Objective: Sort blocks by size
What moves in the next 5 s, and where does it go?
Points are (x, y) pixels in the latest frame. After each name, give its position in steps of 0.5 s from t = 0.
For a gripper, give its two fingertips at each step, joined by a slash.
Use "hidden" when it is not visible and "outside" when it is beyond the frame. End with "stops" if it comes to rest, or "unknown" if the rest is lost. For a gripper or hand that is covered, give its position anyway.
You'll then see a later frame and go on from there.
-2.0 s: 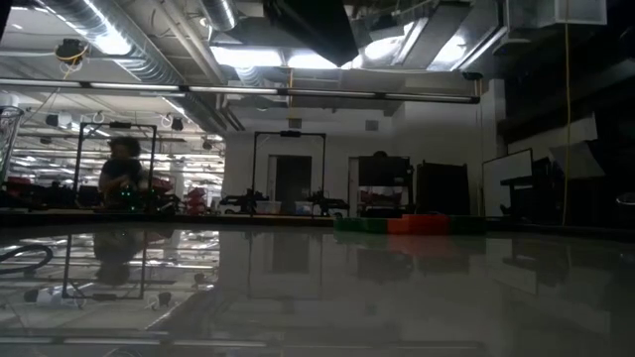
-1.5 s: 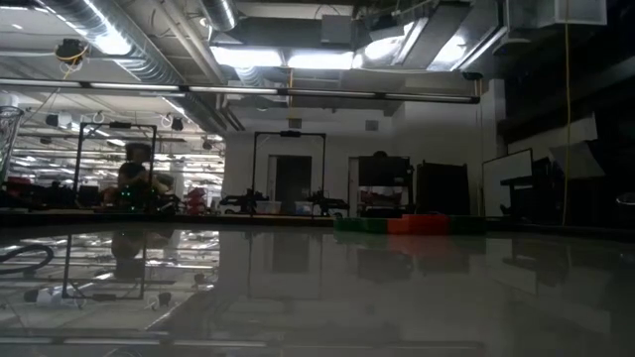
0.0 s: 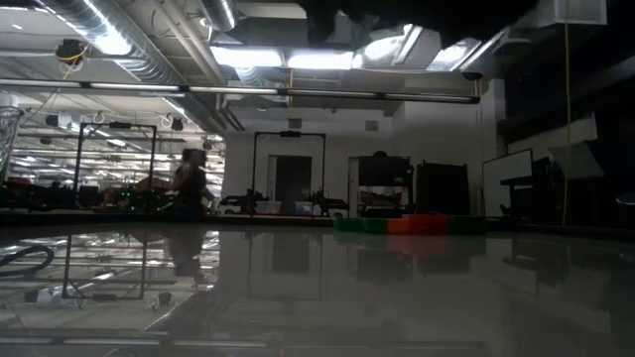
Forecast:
robot's left gripper: outside outside outside outside outside outside/(272, 2) outside/(270, 3) outside/(264, 6) outside/(264, 2) outside/(259, 6) (232, 5)/(228, 15)
robot's right gripper: outside outside outside outside outside outside outside outside outside outside outside/(249, 19)

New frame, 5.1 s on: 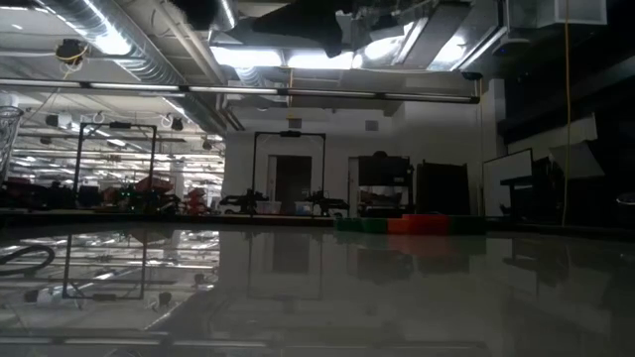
robot's left gripper: (218, 8)/(214, 17) outside outside (96, 3)/outside (166, 16)/(147, 16) (200, 19)/(192, 15) (213, 17)/(209, 14) (217, 32)/(215, 30) (185, 22)/(179, 12) outside outside
robot's right gripper: outside/(251, 18) (324, 47)/(325, 68) (402, 90)/(397, 103) (558, 84)/(534, 86) outside/(610, 86) (490, 134)/(485, 133) (475, 186)/(467, 182) (473, 214)/(463, 208) (468, 218)/(459, 211) stops

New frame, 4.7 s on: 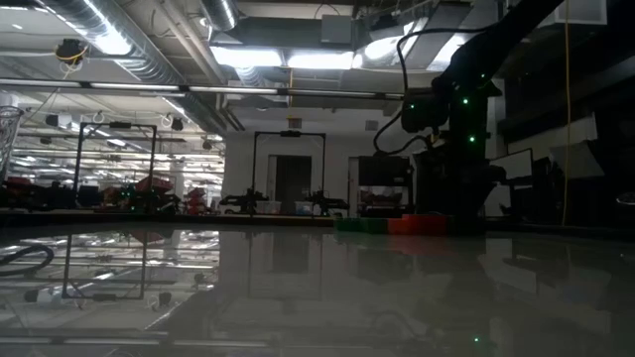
clear plastic container: (5, 149) (5, 149) (5, 149) (5, 149) (5, 149) (5, 149) (5, 149) (5, 149) (10, 160) (16, 174) (15, 174)
robot's right gripper: (467, 218)/(458, 211) (467, 218)/(460, 211) (468, 218)/(461, 212) (471, 218)/(464, 212) (471, 218)/(463, 212) (449, 203)/(444, 197) (404, 172)/(401, 175) (402, 165)/(392, 168) (402, 165)/(392, 168) (402, 164)/(392, 167) (397, 163)/(387, 166)

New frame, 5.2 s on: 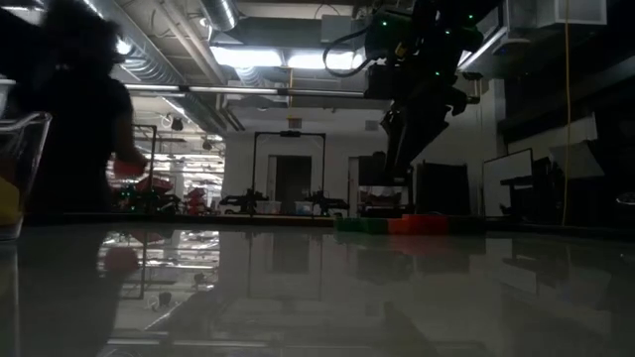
robot's left gripper: outside outside outside outside outside outside (14, 47)/(26, 28) (201, 1)/outside outside outside outside
robot's right gripper: (397, 163)/(387, 166) (398, 163)/(388, 166) (399, 164)/(389, 167) (399, 164)/(388, 167) (398, 164)/(388, 166) (396, 158)/(386, 161) (337, 97)/(331, 110) outside outside outside outside

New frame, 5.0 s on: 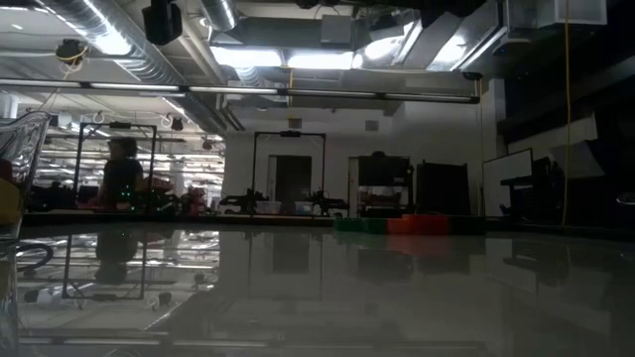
robot's left gripper: outside outside (252, 9)/outside (309, 100)/(320, 86) (330, 112)/(341, 100) (339, 124)/(351, 117) (334, 130)/(345, 125) stops
robot's right gripper: outside outside outside/(346, 3) outside outside (555, 16)/(520, 42) (481, 159)/(472, 154) (468, 194)/(463, 191) (459, 222)/(454, 214) (458, 218)/(457, 216) (464, 213)/(462, 211)

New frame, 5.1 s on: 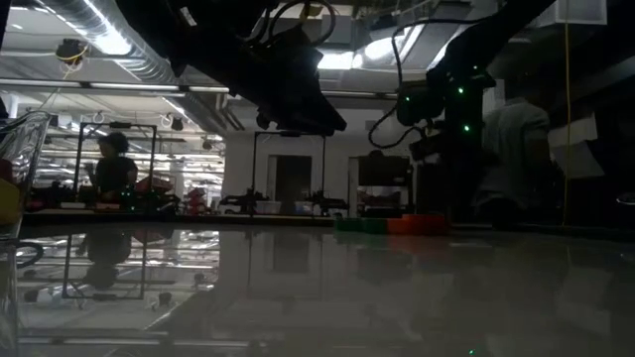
dark green block: (465, 220) (421, 186) (341, 123) (335, 113) (330, 104) (317, 90) (313, 88) (299, 81) (151, 56) (12, 36) hidden
robot's left gripper: (334, 131)/(344, 127) (314, 107)/(323, 99) (302, 109)/(308, 102) (304, 100)/(307, 92) (304, 100)/(308, 92) (308, 95)/(312, 86) (307, 95)/(309, 91) (304, 92)/(306, 88) (199, 42)/(192, 29) outside outside
robot's right gripper: (463, 209)/(461, 208) (417, 171)/(415, 173) (337, 108)/(334, 109) (326, 87)/(323, 87) (325, 89)/(323, 89) (304, 67)/(303, 68) (302, 65)/(302, 66) (295, 52)/(295, 56) (342, 97)/(342, 97) (400, 179)/(399, 177) (411, 193)/(407, 193)

